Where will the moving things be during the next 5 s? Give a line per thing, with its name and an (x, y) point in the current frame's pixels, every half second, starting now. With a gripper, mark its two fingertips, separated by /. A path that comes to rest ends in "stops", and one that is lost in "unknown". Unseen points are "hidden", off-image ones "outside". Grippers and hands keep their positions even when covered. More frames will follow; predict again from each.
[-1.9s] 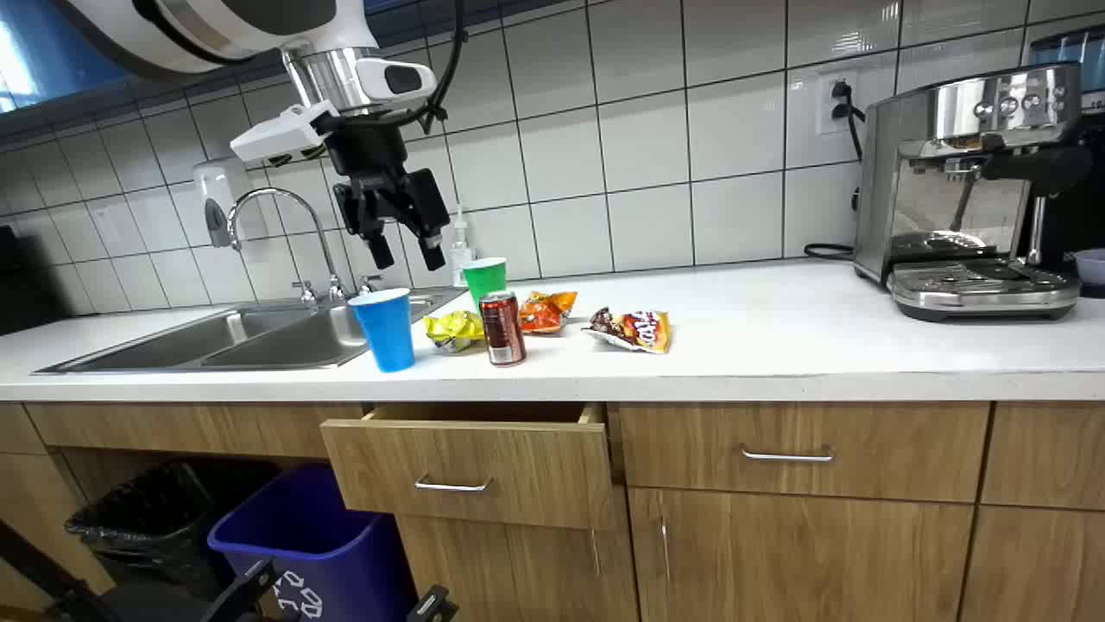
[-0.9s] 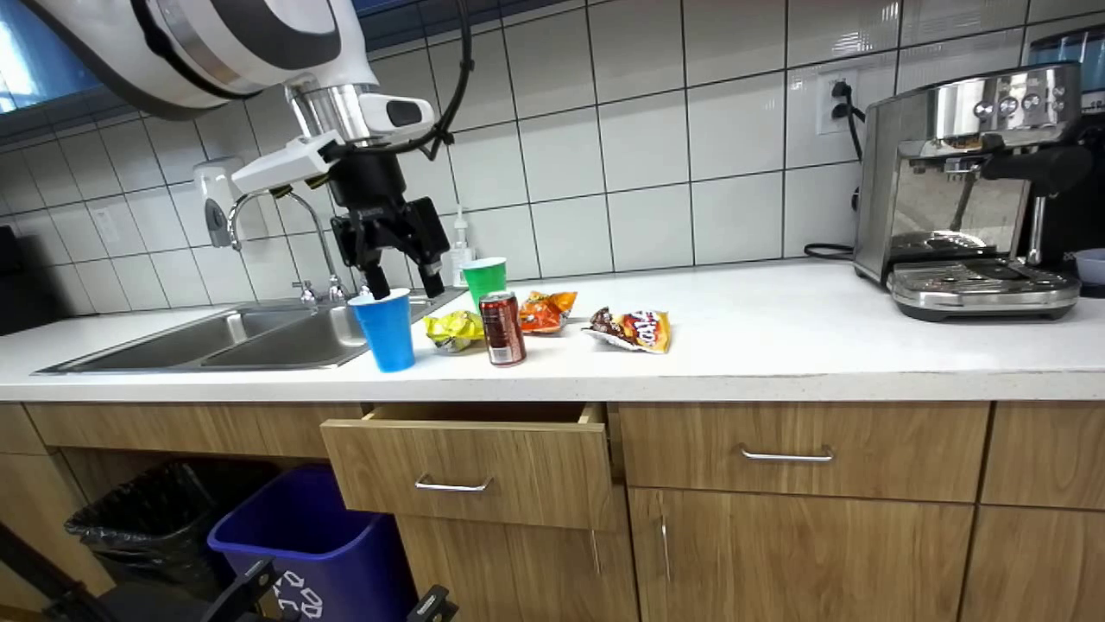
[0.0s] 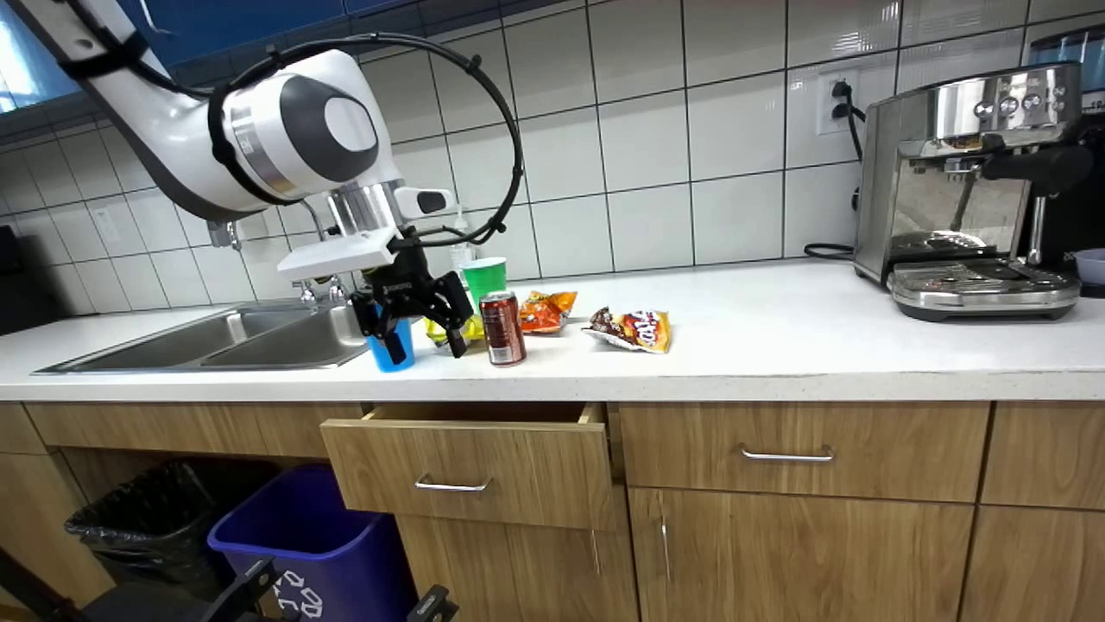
gripper: (459, 354)/(402, 362) (468, 378)/(411, 384) (467, 392)/(410, 399) (468, 393)/(411, 401) (469, 395)/(412, 403) (462, 403)/(406, 411) (460, 413)/(404, 422) (460, 412)/(405, 420) (465, 414)/(410, 423) (463, 421)/(408, 426) (459, 430)/(404, 434)

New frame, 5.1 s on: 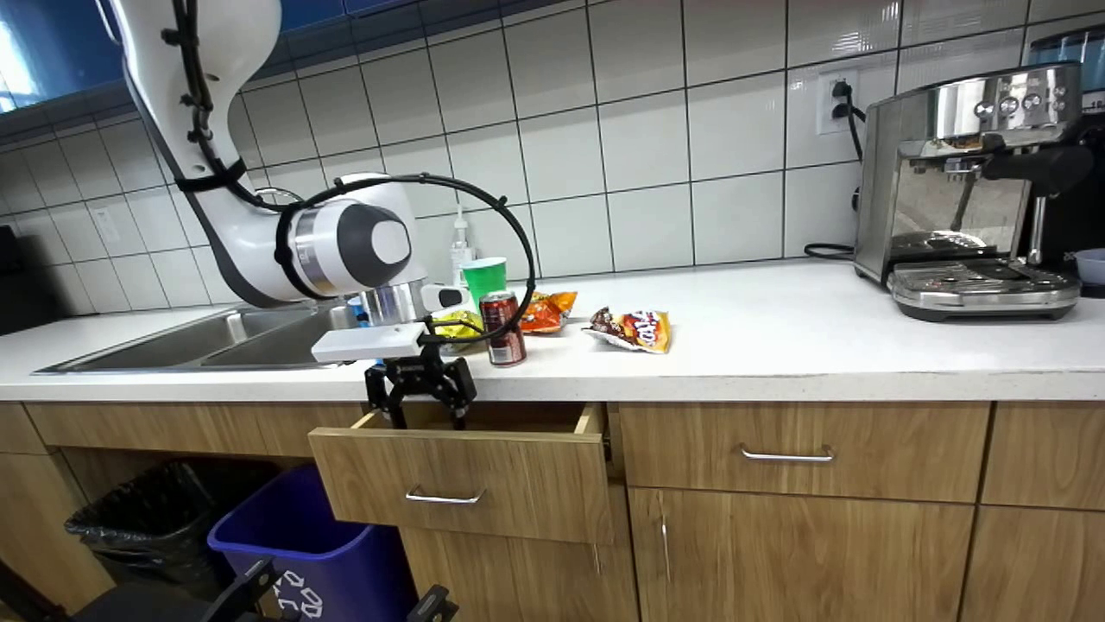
wooden drawer with metal handle: (468, 470) (463, 477) (457, 484) (449, 493) (443, 498) stops
gripper: (458, 432)/(403, 435) (452, 440)/(397, 441) (440, 455)/(382, 455) (425, 474)/(365, 472) (418, 482)/(358, 480) (416, 485)/(356, 481) (414, 478)/(354, 474) (420, 440)/(361, 439) (426, 402)/(367, 403) stops

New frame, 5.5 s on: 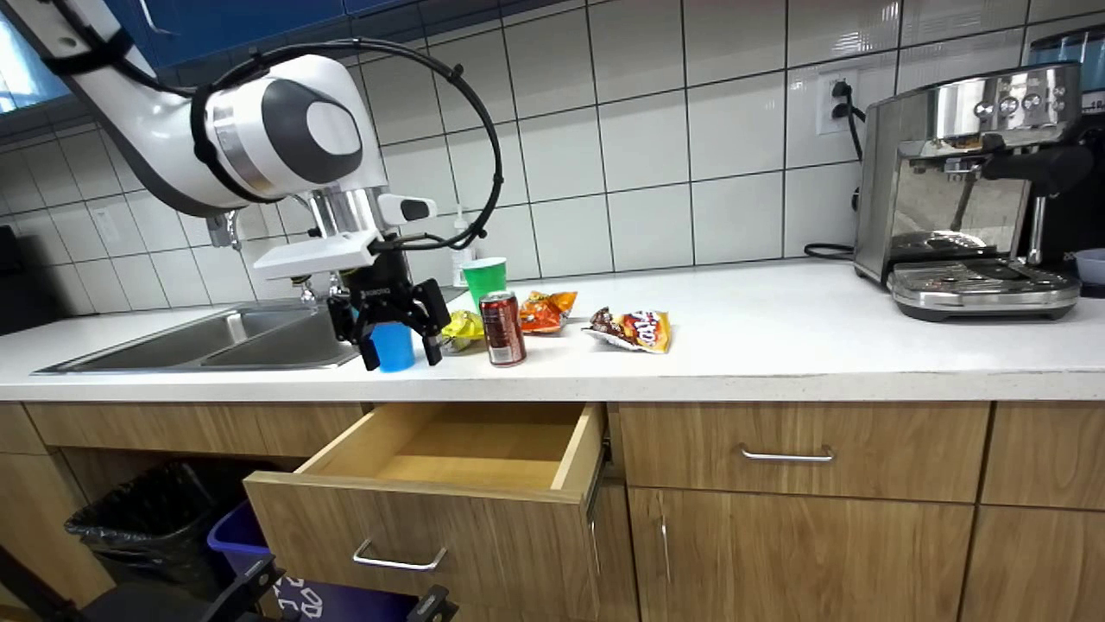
gripper: (434, 363)/(375, 370) (453, 309)/(396, 318) (472, 263)/(415, 275) (482, 248)/(424, 265) (480, 246)/(421, 262) (483, 244)/(424, 261) (484, 244)/(424, 260) (484, 244)/(424, 260) (488, 250)/(431, 268) (491, 255)/(438, 272) (484, 262)/(432, 278)

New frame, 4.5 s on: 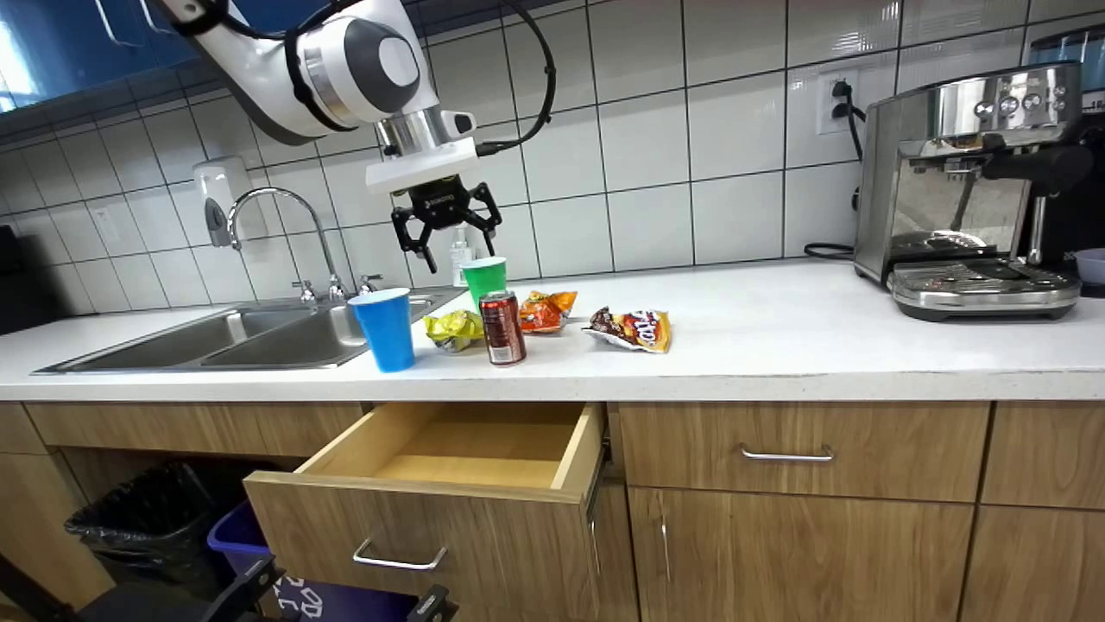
yellow chip bag: (456, 330) (456, 330) (456, 330) (456, 330) (456, 330) (456, 330) (461, 330) (464, 330) (461, 312) (455, 285) (449, 257)
gripper: (491, 255)/(438, 272) (484, 263)/(432, 279) (487, 274)/(437, 289) (492, 287)/(442, 300) (497, 300)/(447, 312) (497, 308)/(453, 319) (484, 321)/(469, 325) (477, 323)/(476, 323) (474, 307)/(474, 307) (471, 272)/(471, 272) (460, 251)/(460, 251)

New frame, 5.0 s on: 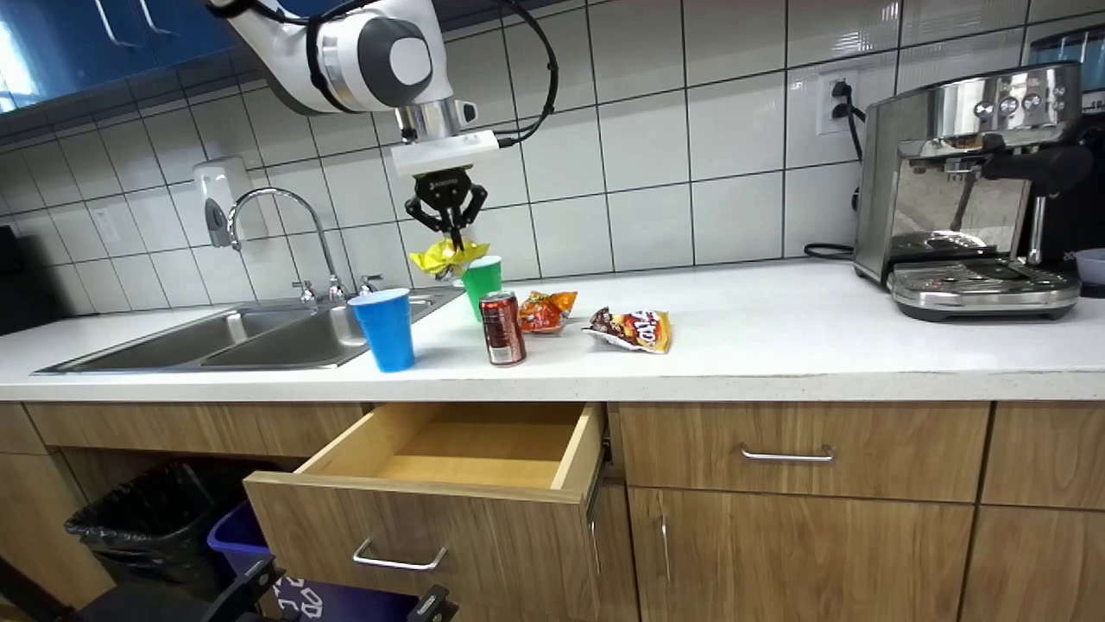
yellow chip bag: (449, 257) (440, 241) (431, 235) (416, 245) (412, 270) (392, 300) (371, 339) (379, 376) (384, 392) (389, 406) (408, 432)
gripper: (460, 251)/(460, 251) (453, 234)/(452, 234) (444, 225)/(443, 225) (428, 235)/(428, 235) (427, 256)/(427, 256) (409, 283)/(408, 284) (389, 323)/(389, 323) (394, 361)/(394, 361) (404, 384)/(403, 384) (408, 397)/(407, 398) (407, 398)/(405, 398)

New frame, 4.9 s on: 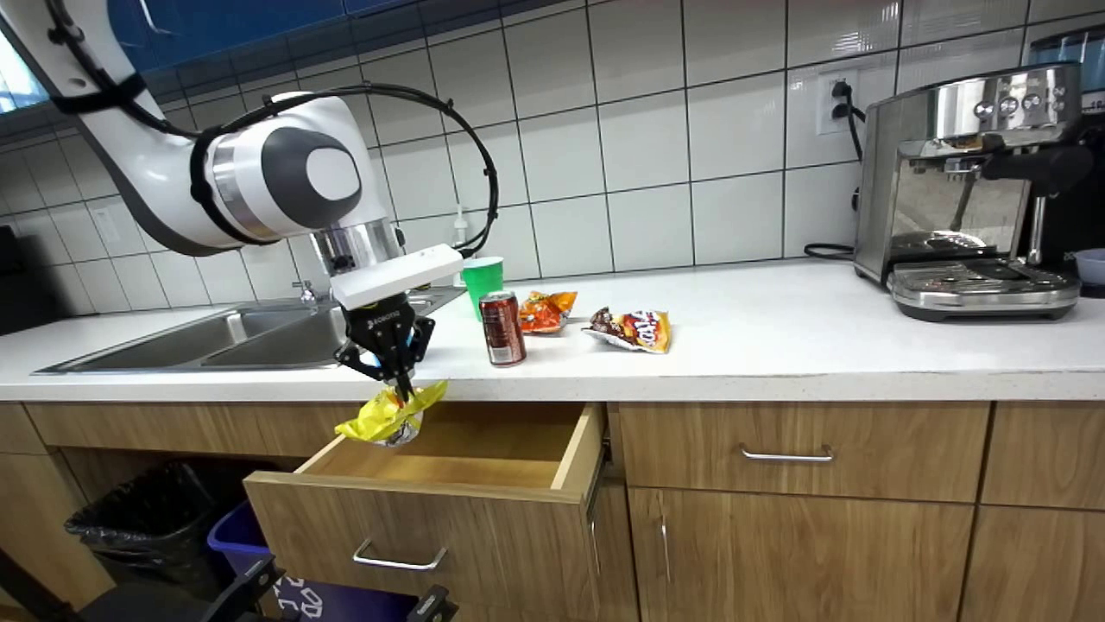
yellow chip bag: (392, 415) (442, 466) stops
gripper: (406, 398)/(406, 398) (418, 391)/(393, 405) (432, 350)/(376, 379) (436, 300)/(377, 325) (465, 256)/(405, 277) (491, 233)/(432, 248) (517, 237)/(463, 246) (542, 252)/(493, 256) (543, 254)/(495, 258) (547, 258)/(499, 261) (561, 279)/(515, 280)

